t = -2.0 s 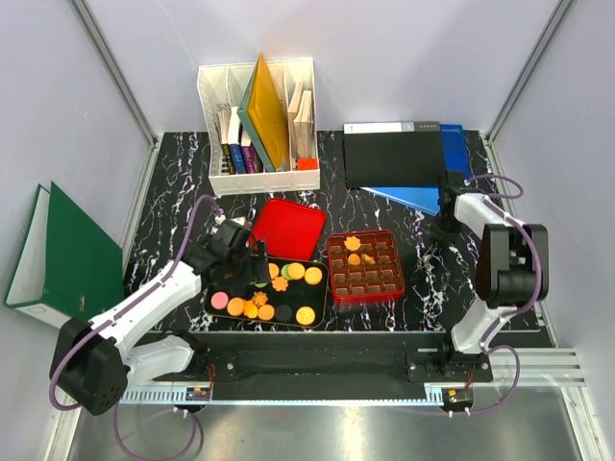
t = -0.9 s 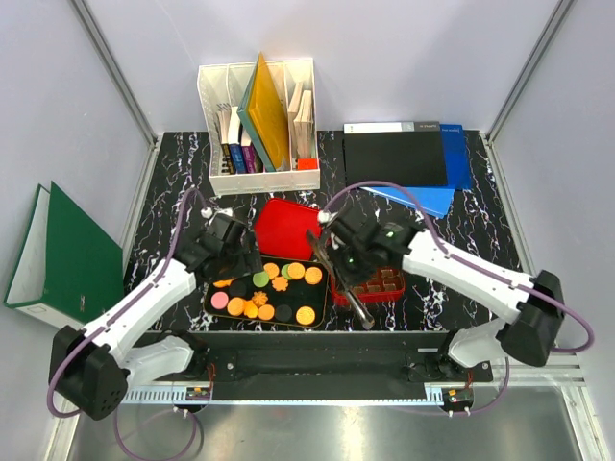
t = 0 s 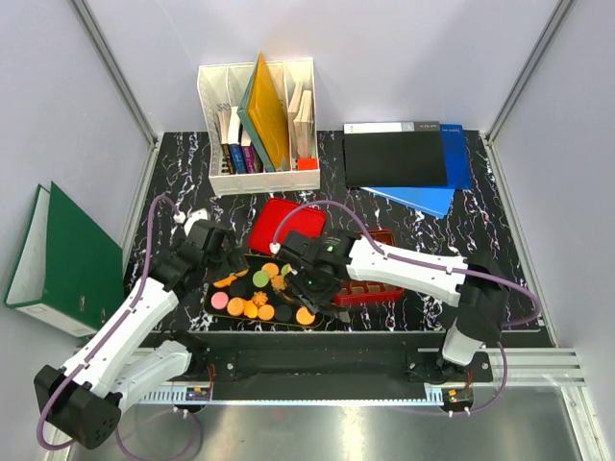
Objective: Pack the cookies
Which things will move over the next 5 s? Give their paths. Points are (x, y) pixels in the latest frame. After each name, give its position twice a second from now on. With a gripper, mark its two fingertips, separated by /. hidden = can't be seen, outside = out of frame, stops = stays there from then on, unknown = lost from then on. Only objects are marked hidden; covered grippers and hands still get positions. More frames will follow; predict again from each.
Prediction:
metal tongs: (312, 301) (303, 293) (299, 287) (297, 289) (296, 294) (300, 297) (314, 281) (366, 260) (389, 252) stops
right gripper: (311, 306)/(320, 298) (302, 301)/(310, 291) (298, 294)/(306, 285) (296, 297)/(304, 287) (294, 301)/(302, 292) (299, 304)/(306, 297) (312, 289)/(320, 283) (363, 269)/(372, 266) (387, 262)/(396, 260) stops

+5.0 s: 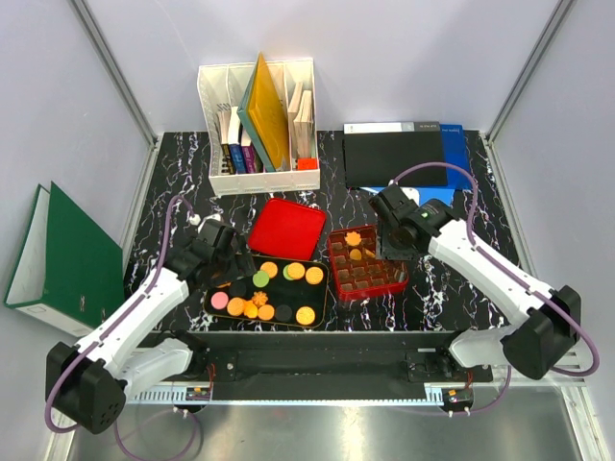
metal tongs: (389, 249) (389, 251) (390, 253) (389, 247) (367, 248) (364, 258) (339, 273) (312, 290) (294, 290) (285, 290) (286, 298)
left gripper: (230, 282)/(253, 274) (230, 282)/(253, 274) (231, 282)/(254, 274) (231, 283)/(254, 274) (231, 283)/(254, 275) (231, 284)/(254, 276) (224, 278)/(246, 267) (216, 271)/(239, 258) (211, 272)/(233, 258) stops
right gripper: (387, 258)/(398, 256) (387, 262)/(398, 260) (387, 264)/(399, 262) (385, 253)/(399, 252) (365, 255)/(378, 252) (362, 264)/(375, 262) (338, 279)/(349, 274) (313, 296)/(322, 287) (294, 296)/(301, 287) (283, 297)/(291, 288) (284, 304)/(292, 296)

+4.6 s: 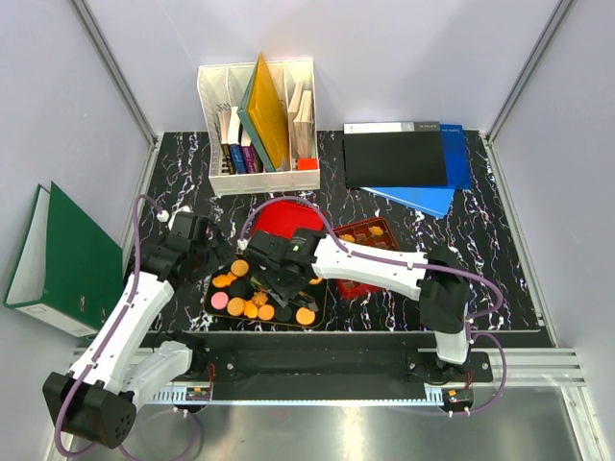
metal tongs: (284, 294) (286, 300) (286, 303) (284, 303) (283, 301) (335, 281) (371, 289) (379, 293) (386, 287) stops
left gripper: (209, 274)/(232, 260) (211, 274)/(233, 261) (211, 274)/(234, 261) (212, 274)/(234, 261) (212, 274)/(234, 261) (215, 274)/(237, 261) (218, 274)/(240, 261) stops
right gripper: (283, 301)/(290, 292) (285, 306)/(293, 297) (286, 309)/(293, 301) (284, 310)/(291, 302) (284, 308)/(291, 302) (333, 286)/(341, 281) (368, 294)/(378, 291) (377, 300)/(386, 297) (383, 293)/(393, 291) (387, 292)/(396, 290) (384, 291)/(397, 288)

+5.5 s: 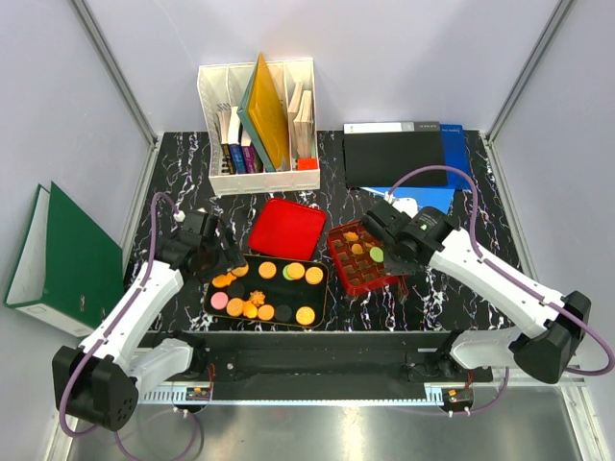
metal tongs: (397, 266) (386, 270) (386, 278) (392, 285) (396, 278) (393, 285) (394, 277) (389, 283) (394, 283) (395, 286) (400, 276)
right gripper: (391, 274)/(406, 272) (383, 278)/(395, 276) (385, 286)/(395, 285) (390, 291)/(399, 290) (394, 284)/(403, 282) (391, 293)/(400, 291) (392, 285)/(401, 283) (388, 290)/(397, 288) (392, 290)/(401, 288) (393, 292)/(403, 291) (397, 283)/(406, 281)

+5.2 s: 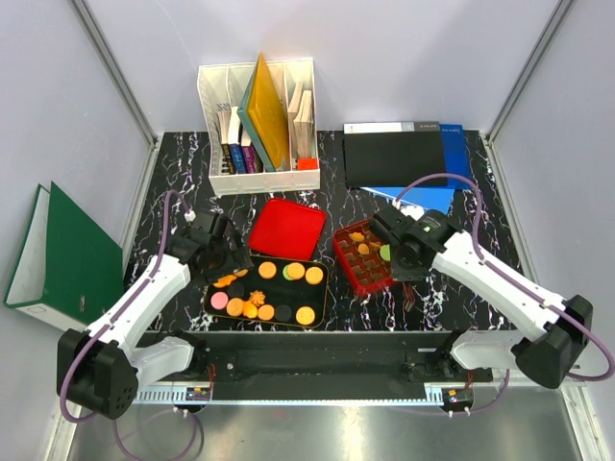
metal tongs: (402, 273) (397, 272) (394, 272) (394, 275) (392, 276) (386, 275) (375, 274) (381, 269) (381, 284) (378, 284) (384, 267)
red compartment cookie box: (375, 254) (374, 254) (371, 254) (364, 255) (359, 256) stops
green round cookie: (387, 253) hidden hidden (376, 256) (371, 257) stops
right gripper: (398, 280)/(407, 279) (393, 280)/(402, 278) (390, 280)/(400, 278) (390, 283)/(400, 281) (389, 283)/(399, 281) (384, 283)/(394, 281) (376, 282)/(387, 280) (381, 278)/(391, 275) (382, 291)/(393, 287) (379, 290)/(389, 286) (382, 274)/(392, 271)

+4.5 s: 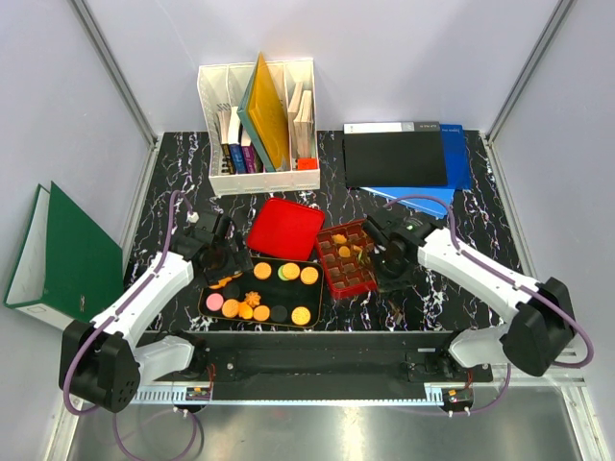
metal tongs: (378, 285) (383, 267) (387, 279) (380, 286) (391, 272) (425, 234) (444, 236) (453, 245) stops
left gripper: (228, 277)/(251, 268) (228, 277)/(251, 268) (228, 277)/(251, 268) (228, 277)/(251, 268) (228, 277)/(251, 268) (228, 277)/(251, 268) (228, 277)/(251, 268) (228, 277)/(251, 268) (230, 271)/(254, 263) (237, 236)/(261, 227) (229, 233)/(253, 227)
right gripper: (379, 291)/(389, 287) (381, 274)/(392, 271) (385, 283)/(395, 280) (378, 289)/(389, 285) (387, 277)/(398, 275) (417, 233)/(425, 240) (434, 230)/(444, 239) (428, 223)/(459, 248) (405, 200)/(437, 221) (374, 222)/(399, 233) (367, 227)/(388, 235)

